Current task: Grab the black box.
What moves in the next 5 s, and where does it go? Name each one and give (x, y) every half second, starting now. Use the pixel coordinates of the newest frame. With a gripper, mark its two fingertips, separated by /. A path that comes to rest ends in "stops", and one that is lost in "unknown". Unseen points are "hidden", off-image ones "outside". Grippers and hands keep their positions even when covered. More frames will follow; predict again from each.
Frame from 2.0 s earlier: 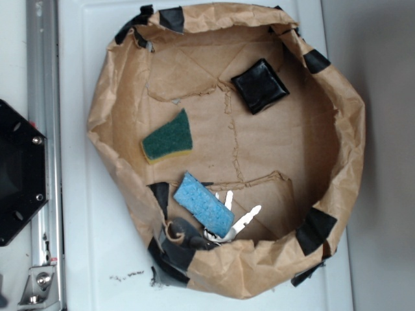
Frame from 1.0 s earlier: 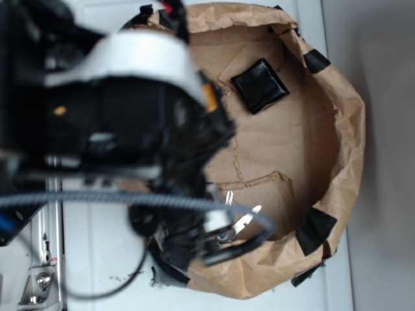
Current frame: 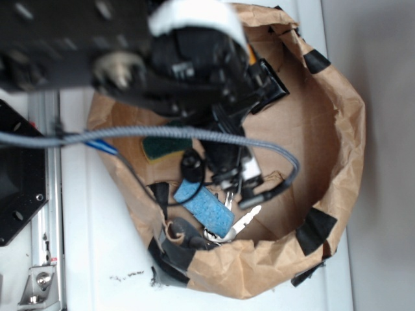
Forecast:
black box: (260, 86) (260, 86) (260, 86) (260, 86) (262, 89) (265, 91) (263, 100) (259, 103) stops
robot's right gripper: (215, 101)/(241, 168) (227, 89)/(256, 144) (223, 68)/(254, 118) (217, 61)/(248, 111) (230, 50)/(259, 100) (249, 67)/(274, 119) (238, 94)/(254, 149) (221, 103)/(233, 160) (225, 91)/(237, 147) (246, 87)/(261, 144) (254, 89)/(272, 142)

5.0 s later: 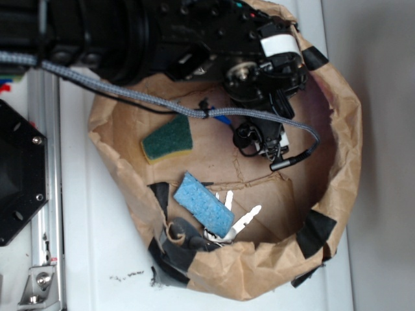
robot's right gripper: (254, 89)/(272, 142) (235, 96)/(252, 148) (223, 95)/(239, 148) (218, 97)/(232, 152) (240, 80)/(261, 135) (272, 66)/(296, 120) (273, 73)/(293, 128) (268, 68)/(286, 124) (266, 68)/(283, 124) (261, 60)/(276, 116) (258, 56)/(272, 112)

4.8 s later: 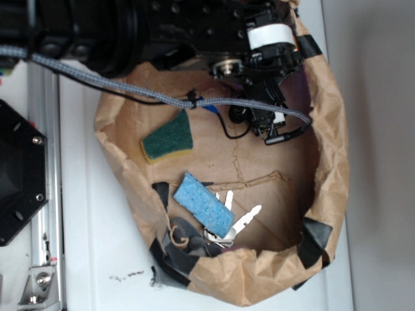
black box: (260, 106) (262, 107) (263, 108) (260, 108) (259, 108) (259, 108) hidden hidden (224, 132) (228, 137) (226, 137)
blue sponge: (204, 205) (204, 205) (204, 205) (204, 205) (204, 205) (204, 205) (204, 205) (204, 205) (198, 211) (195, 209) (195, 209)
robot's right gripper: (257, 57)/(271, 113) (264, 65)/(277, 121) (239, 91)/(248, 147) (229, 103)/(235, 160) (230, 103)/(236, 161) (253, 85)/(262, 143) (258, 88)/(267, 144) (255, 101)/(263, 156) (216, 119)/(219, 175) (204, 140)/(205, 171) (201, 140)/(202, 162)

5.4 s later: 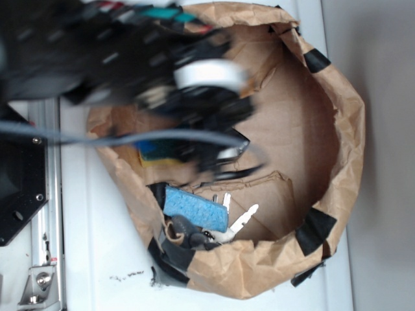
black box: (224, 136) (224, 136) (208, 138) (198, 138) (196, 137) hidden hidden hidden hidden (205, 128) (203, 127)
green and yellow sponge: (165, 146) (165, 146) (163, 141) (161, 138) (161, 137) (158, 137) (153, 138) (150, 139) (153, 141) (158, 144) (157, 143)
robot's right gripper: (224, 110)/(227, 153) (259, 87)/(266, 150) (244, 103)/(241, 162) (220, 105)/(206, 163) (219, 105)/(207, 164) (215, 109)/(201, 165) (214, 112)/(197, 167) (215, 119)/(203, 163) (218, 127)/(210, 159) (241, 123)/(235, 158) (232, 116)/(226, 153)

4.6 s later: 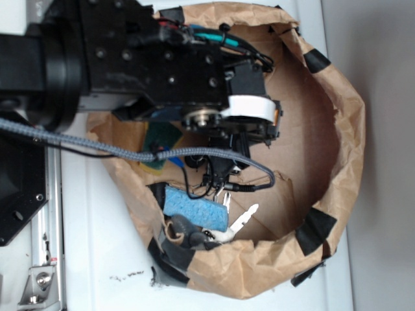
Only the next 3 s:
robot's right gripper: (240, 123)/(234, 158) (229, 112)/(223, 149) (226, 93)/(214, 154) (216, 96)/(201, 156) (217, 95)/(199, 151) (220, 108)/(207, 149) (221, 112)/(210, 150)

